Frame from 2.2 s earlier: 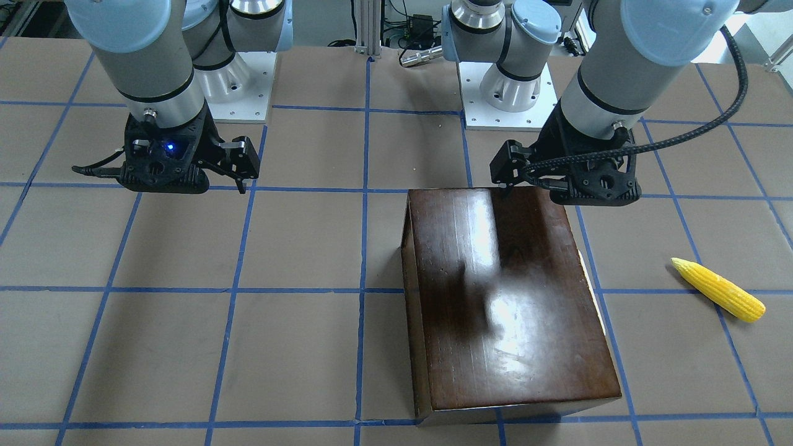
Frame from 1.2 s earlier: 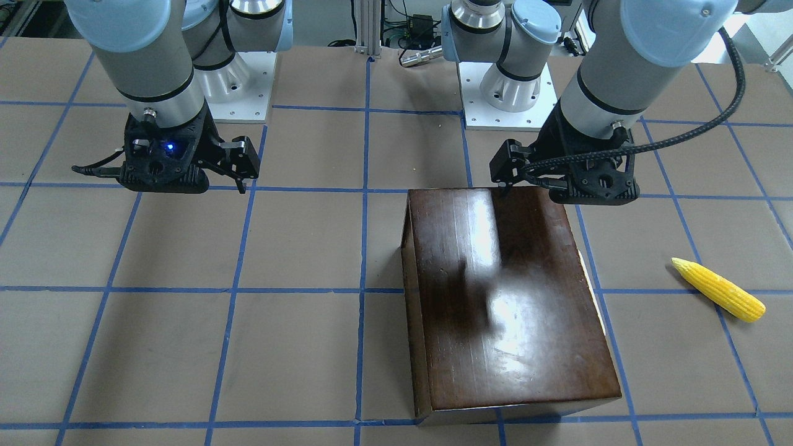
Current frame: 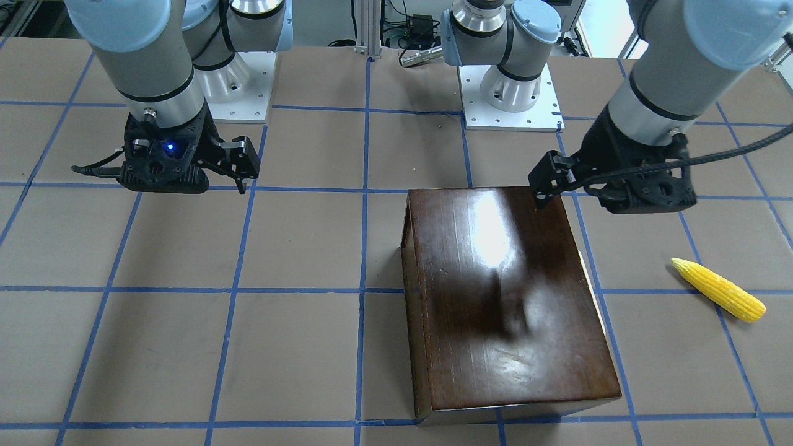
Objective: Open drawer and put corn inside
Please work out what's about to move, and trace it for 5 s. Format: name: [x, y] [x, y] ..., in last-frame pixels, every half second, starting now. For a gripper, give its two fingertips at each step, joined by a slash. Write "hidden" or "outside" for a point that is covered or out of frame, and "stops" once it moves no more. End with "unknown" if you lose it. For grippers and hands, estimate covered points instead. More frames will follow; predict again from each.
robot's left gripper: [594, 202]/[536, 204] [676, 213]/[618, 213] [705, 240]/[654, 232] [670, 271]/[628, 260] [640, 282]/[602, 273] [626, 285]/[590, 276] [619, 289]/[584, 280] [614, 293]/[580, 284] [611, 295]/[577, 287] [608, 296]/[575, 287] [614, 298]/[580, 289]

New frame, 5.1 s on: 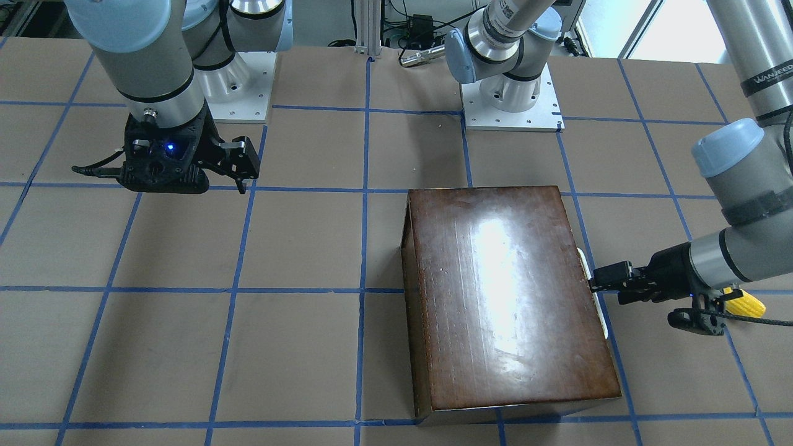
wooden drawer with pale interior: [512, 300] [515, 300] [522, 300] [530, 300] [536, 299] [542, 299] [552, 298] [565, 297] [575, 297] [584, 296] [593, 295]
robot's left gripper: [615, 299]/[581, 290] [621, 300]/[586, 290] [627, 301]/[592, 291] [639, 300]/[603, 290] [649, 298]/[613, 288] [653, 298]/[616, 287] [658, 298]/[621, 286] [674, 295]/[636, 284] [695, 295]/[657, 281] [709, 293]/[670, 279] [730, 283]/[689, 272]

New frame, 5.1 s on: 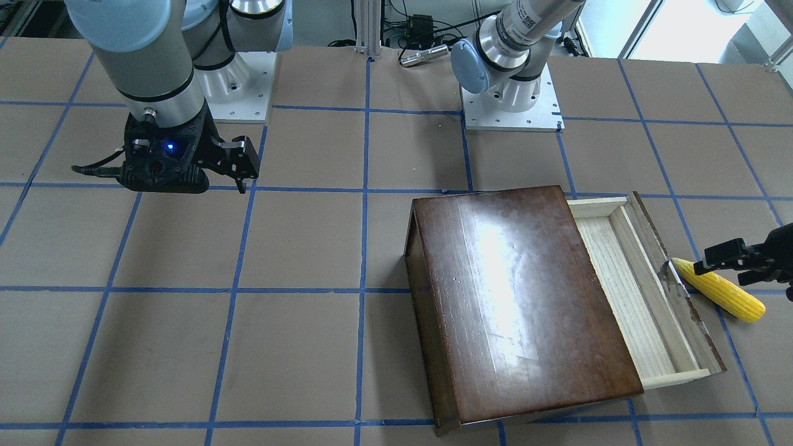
yellow corn cob: [720, 290] [720, 290] [720, 290] [720, 290] [729, 285] [752, 272] [775, 259] [782, 250] [761, 245] [708, 253] [673, 263]
robot's left gripper: [739, 279]/[698, 270] [778, 274]/[739, 277] [759, 272]/[730, 290] [739, 274]/[716, 297] [731, 279]/[710, 302] [731, 284]/[720, 295] [773, 274]/[759, 283] outside [769, 256]/[752, 258] [694, 265]/[677, 265] [657, 271]/[641, 270]

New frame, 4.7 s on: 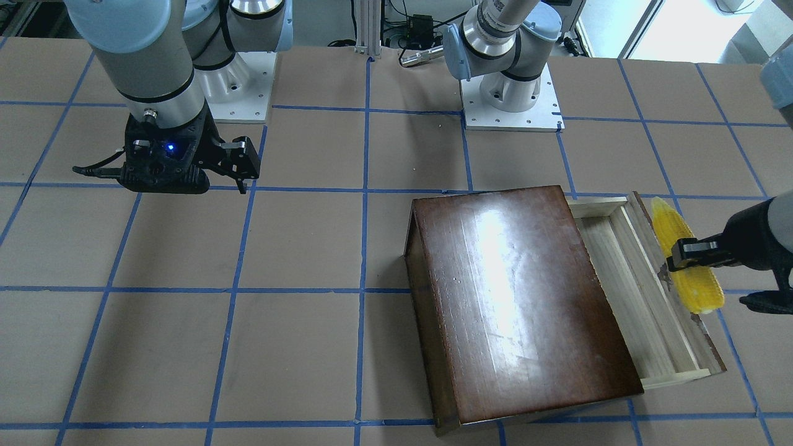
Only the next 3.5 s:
yellow corn cob: [686, 256] [664, 267] [642, 278] [629, 282] [618, 284] [611, 286] stops
robot's left gripper: [674, 265]/[657, 265] [648, 277]/[633, 277] [636, 287]/[622, 287] [660, 285]/[618, 284] [685, 279]/[631, 278] [675, 258]/[611, 255] [602, 230]/[540, 225] [557, 200]/[497, 193]

